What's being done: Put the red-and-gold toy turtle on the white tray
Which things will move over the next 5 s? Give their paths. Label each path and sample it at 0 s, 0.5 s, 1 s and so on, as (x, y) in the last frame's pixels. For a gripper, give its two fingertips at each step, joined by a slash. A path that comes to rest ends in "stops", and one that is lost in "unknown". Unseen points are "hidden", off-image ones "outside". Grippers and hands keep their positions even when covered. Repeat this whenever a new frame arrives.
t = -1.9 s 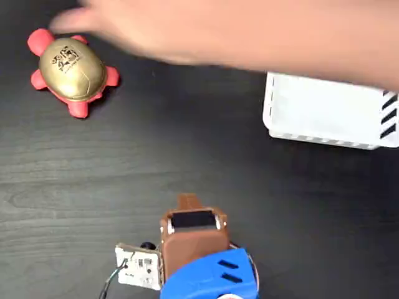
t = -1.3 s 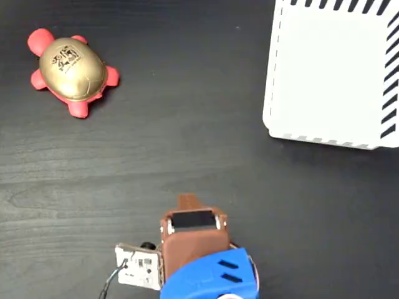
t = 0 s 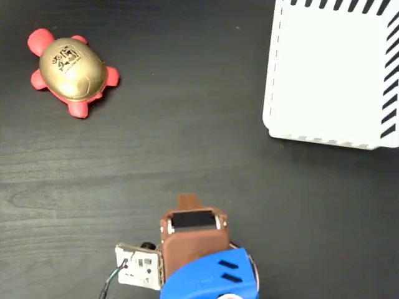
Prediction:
brown robot gripper: (183, 196)/(192, 195) (183, 196)/(192, 195) (175, 186)/(184, 185) (162, 172)/(171, 170) (124, 110)/(134, 105) (50, 50)/(64, 38) (42, 59)/(81, 24) (47, 73)/(95, 32) (49, 78)/(97, 38) (50, 79)/(94, 43) (51, 81)/(91, 48)

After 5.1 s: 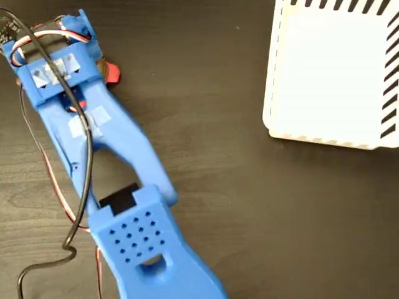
red-and-gold toy turtle: (73, 67) (59, 39) (112, 11) (249, 2) hidden (346, 44) (349, 45) (345, 51) stops
brown robot gripper: (51, 81)/(90, 50) (37, 53)/(79, 23) (98, 22)/(144, 3) (239, 10)/(288, 4) (310, 22)/(355, 20) (326, 46)/(369, 39) (330, 50)/(373, 40) (329, 49)/(380, 28) (330, 32)/(380, 10) (262, 18)/(289, 11) (187, 113)/(199, 112)

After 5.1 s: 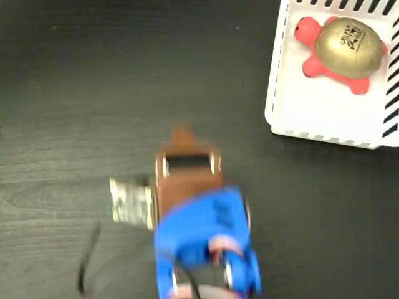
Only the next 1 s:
brown robot gripper: (178, 126)/(187, 126) (182, 165)/(191, 165) (186, 199)/(195, 198)

